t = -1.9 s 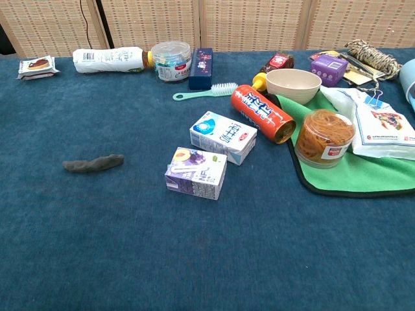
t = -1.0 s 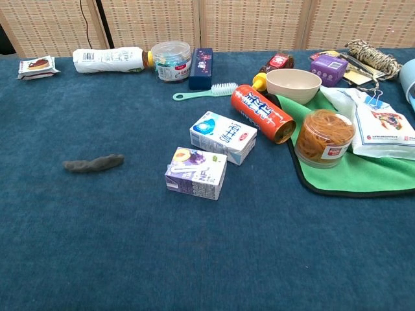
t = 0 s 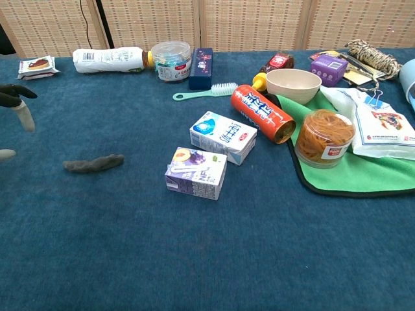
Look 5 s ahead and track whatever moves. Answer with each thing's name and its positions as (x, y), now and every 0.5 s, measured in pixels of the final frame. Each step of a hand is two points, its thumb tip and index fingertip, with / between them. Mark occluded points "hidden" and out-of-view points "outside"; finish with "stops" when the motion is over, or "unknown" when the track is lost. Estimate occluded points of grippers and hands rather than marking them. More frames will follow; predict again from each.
dark gray clay strip: (94, 164) (94, 164) (94, 164) (94, 164) (94, 164) (96, 163) (98, 159) (94, 141) (84, 91) (107, 45) (149, 51)
left robot hand: (14, 153)/(32, 130) (53, 163)/(64, 146) (71, 172)/(79, 158) (77, 174)/(83, 162) (80, 174)/(84, 162) (79, 168)/(85, 159) (78, 158)/(87, 153) (74, 139)/(84, 133) (60, 87)/(73, 82) (82, 38)/(97, 34) (125, 42)/(139, 39)

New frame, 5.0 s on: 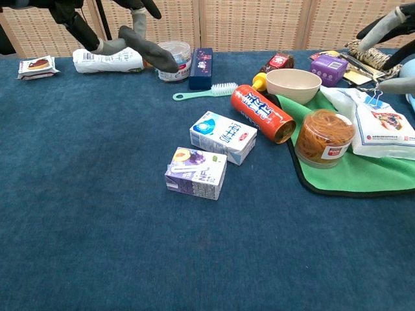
dark gray clay strip: (149, 51) (193, 50) (230, 48) (251, 50) (264, 54) (273, 55) (279, 59) (285, 64) (289, 66) (291, 68) (292, 71)
left robot hand: (125, 42)/(139, 39) (169, 42)/(182, 37) (207, 41)/(217, 35) (228, 43)/(238, 36) (241, 47)/(250, 39) (250, 47)/(259, 39) (255, 51)/(264, 43) (262, 55)/(272, 47) (266, 57)/(276, 49) (269, 59)/(280, 52) (270, 63)/(281, 56)
right robot hand: (379, 86)/(360, 50) (342, 80)/(336, 55) (327, 81)/(326, 62) (323, 86)/(321, 65) (318, 85)/(317, 66) (311, 86)/(310, 72) (304, 90)/(305, 72) (300, 93)/(302, 72) (300, 96)/(302, 73) (299, 97)/(300, 74) (302, 94)/(304, 76)

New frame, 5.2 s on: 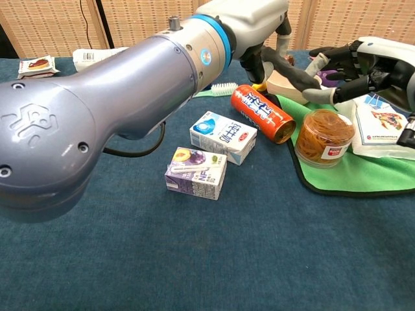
dark gray clay strip: (292, 72) (290, 74) (289, 75) (289, 74) (288, 71) (288, 66) (288, 60) (275, 46) (248, 35) (199, 34) (154, 40)
left robot hand: (270, 65)/(281, 58) (267, 66)/(277, 60) (265, 67)/(276, 61) (264, 67)/(275, 60) (261, 62)/(271, 56) (256, 53)/(265, 45) (253, 43)/(261, 34) (227, 19)/(235, 12) (192, 3)/(200, 0) (145, 1)/(154, 0) (106, 9)/(114, 2)
right robot hand: (303, 93)/(306, 76) (305, 93)/(308, 79) (305, 93)/(309, 80) (308, 92)/(312, 80) (312, 92)/(317, 81) (317, 94)/(321, 83) (321, 94)/(326, 84) (331, 97)/(336, 87) (343, 98)/(348, 88) (357, 97)/(362, 88) (368, 100)/(373, 91)

